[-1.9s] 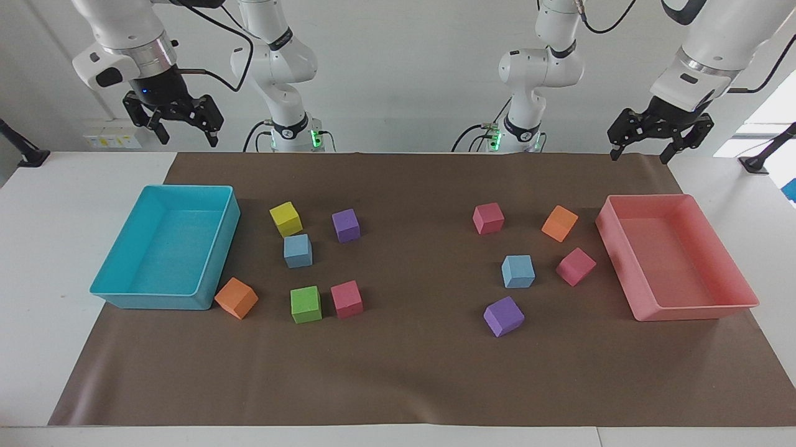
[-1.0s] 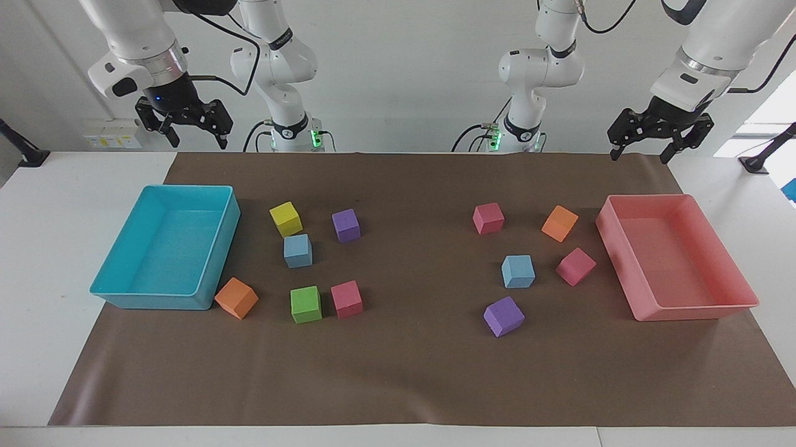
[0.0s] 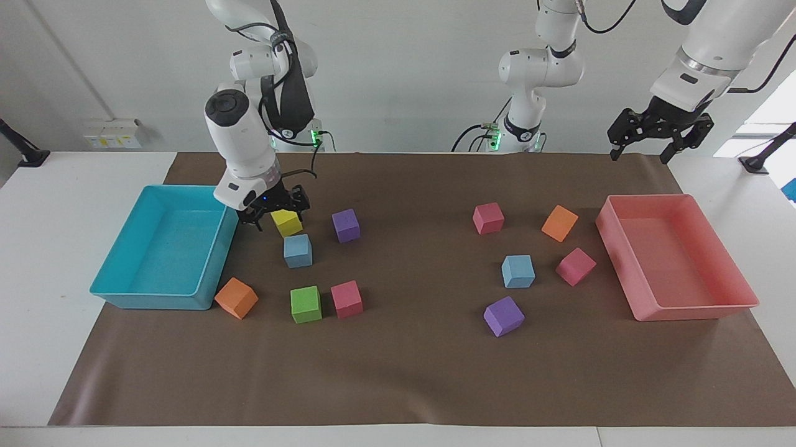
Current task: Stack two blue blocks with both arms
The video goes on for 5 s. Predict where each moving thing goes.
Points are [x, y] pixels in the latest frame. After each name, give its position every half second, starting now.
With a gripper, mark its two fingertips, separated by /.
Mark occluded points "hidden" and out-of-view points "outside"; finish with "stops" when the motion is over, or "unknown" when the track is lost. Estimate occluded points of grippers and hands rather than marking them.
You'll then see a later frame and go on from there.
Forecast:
light blue block: [297, 251] [297, 251] [297, 251] [294, 252] [285, 254] [290, 252] [338, 255] [387, 261] [401, 258] [410, 255] [410, 253]
robot's right gripper: [261, 228]/[298, 219] [274, 245]/[307, 234] [277, 250]/[309, 239] [282, 252]/[305, 245] [276, 252]/[295, 246] [281, 246]/[299, 242] [329, 250]/[347, 247] [380, 256]/[396, 255] [393, 255]/[409, 253] [402, 251]/[418, 249] [401, 251]/[417, 248]

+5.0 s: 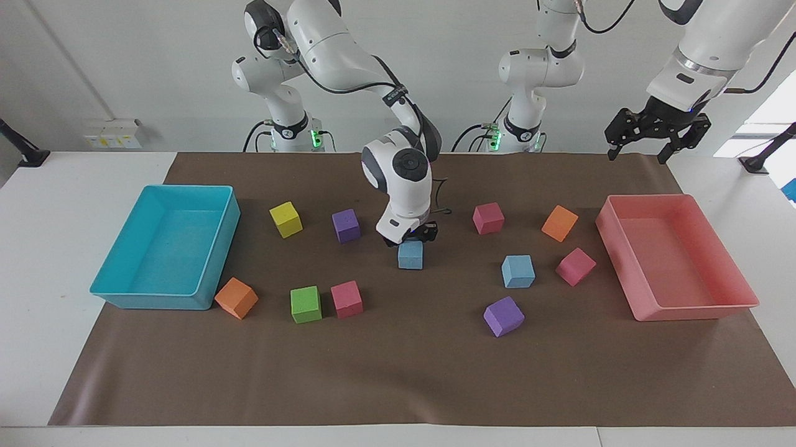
robot's left gripper: [615, 157]/[661, 160] [618, 158]/[665, 161] [617, 172]/[664, 174] [599, 200]/[646, 204] [561, 236]/[603, 238] [520, 265]/[557, 266] [512, 270]/[547, 271] [506, 270]/[541, 271] [505, 275]/[539, 276] [508, 277]/[533, 277] [510, 277]/[531, 278]
robot's right gripper: [401, 251]/[417, 248] [398, 253]/[422, 250] [390, 249]/[424, 245] [357, 246]/[393, 245] [366, 251]/[378, 250] [378, 259]/[378, 259] [385, 265]/[385, 265] stops

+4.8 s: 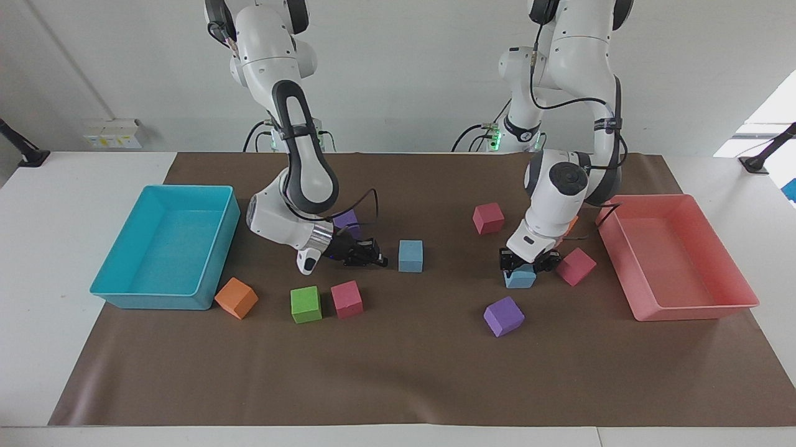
light blue block: [519, 272] [521, 263] [491, 255] [445, 242] [415, 236] [409, 240] stops
robot's left gripper: [510, 277]/[531, 278] [514, 268]/[536, 269] [481, 257]/[505, 258] [430, 244]/[453, 245] [403, 237]/[425, 239] [397, 244]/[419, 245] stops

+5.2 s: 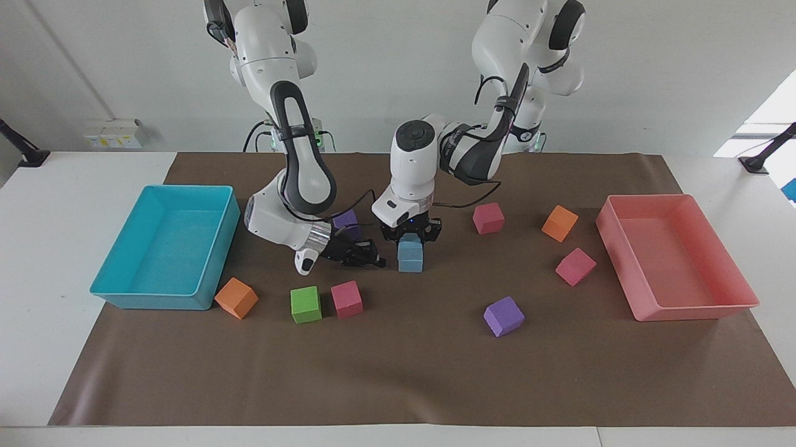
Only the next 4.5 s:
robot's left gripper: [399, 248]/[420, 249] [399, 248]/[421, 249] [394, 247]/[429, 247] [398, 236]/[436, 237] [446, 230]/[485, 231] [539, 207]/[583, 209] [591, 170]/[638, 172] [597, 153]/[643, 156] [617, 152]/[662, 154] [621, 152]/[667, 154]
robot's right gripper: [383, 265]/[384, 265] [384, 265]/[384, 265] [384, 265]/[384, 265] [383, 265]/[384, 265] [382, 264]/[382, 264] [364, 263]/[364, 263] [308, 252]/[325, 248] [238, 223]/[278, 220] [193, 175]/[236, 175] [153, 139]/[198, 143]

